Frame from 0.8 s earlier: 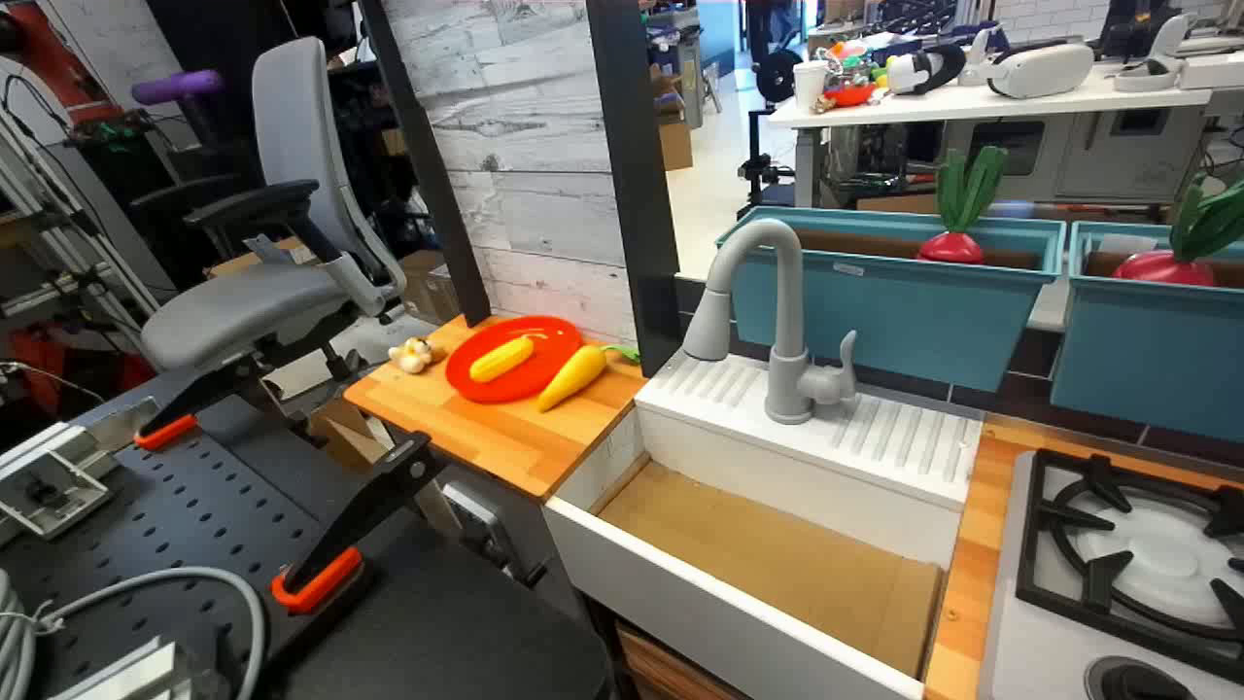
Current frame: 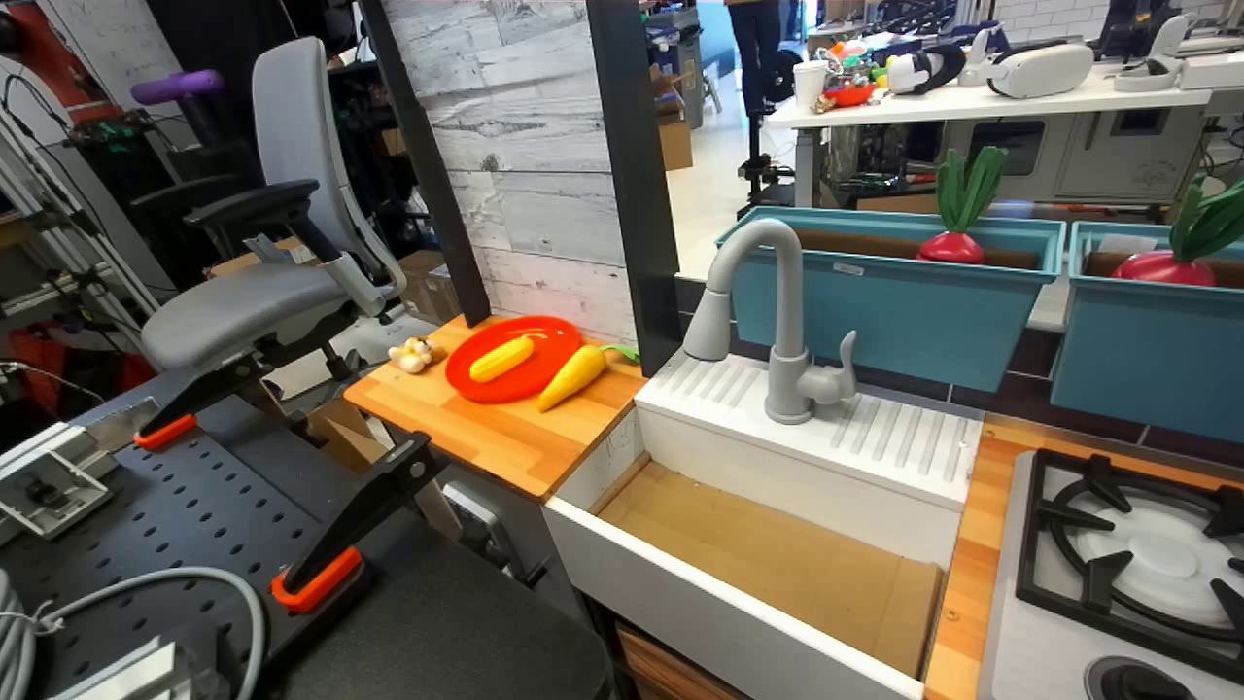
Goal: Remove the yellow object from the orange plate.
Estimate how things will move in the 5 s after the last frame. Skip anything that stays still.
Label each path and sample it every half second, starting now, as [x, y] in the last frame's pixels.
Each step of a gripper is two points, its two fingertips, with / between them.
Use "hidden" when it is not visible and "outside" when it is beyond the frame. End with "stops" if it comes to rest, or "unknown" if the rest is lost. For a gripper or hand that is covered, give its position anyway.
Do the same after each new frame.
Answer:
gripper: outside outside outside outside outside outside outside [348, 144]/[285, 111] [407, 240]/[360, 203] [463, 312]/[425, 275] [490, 357]/[454, 323]

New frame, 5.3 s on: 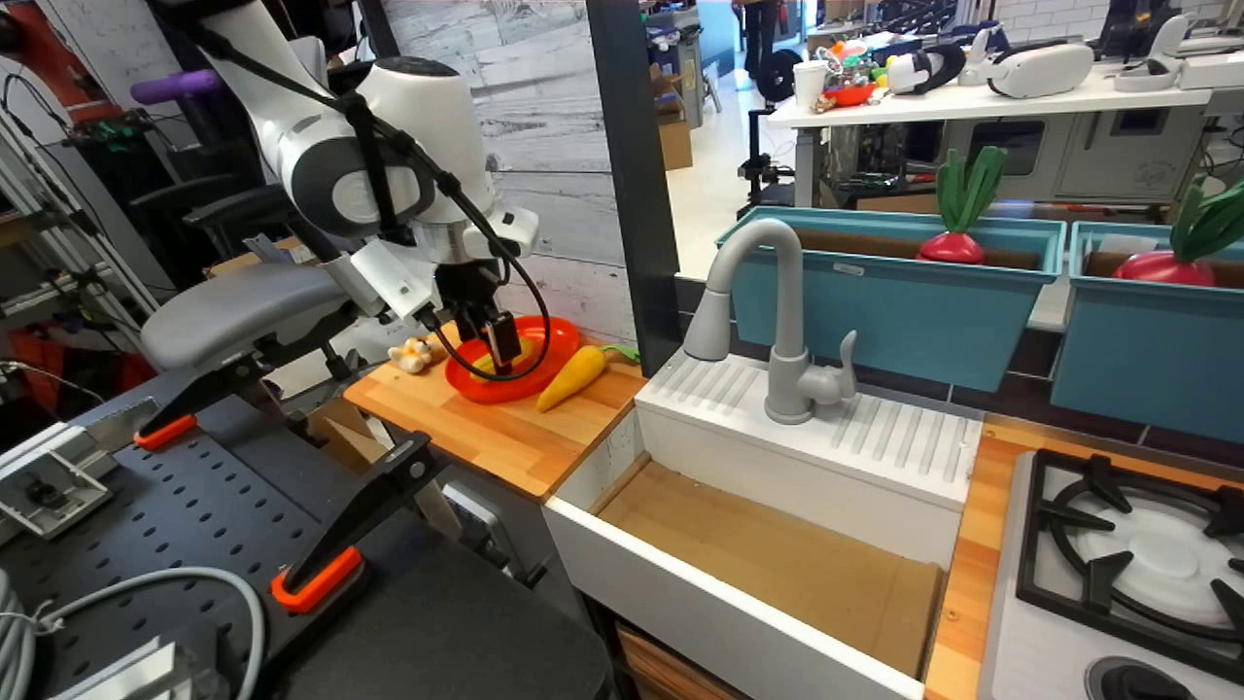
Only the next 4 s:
yellow toy corn cob: [501, 358] [500, 355] [505, 338] [522, 347] [544, 379] [545, 413] [538, 438] stops
gripper: [503, 372]/[469, 340] [510, 367]/[494, 353] [515, 347]/[503, 339] [529, 354]/[516, 344] [569, 391]/[555, 378] [553, 437]/[540, 422] [551, 453]/[536, 435] [572, 450]/[533, 408] [564, 436]/[519, 391]

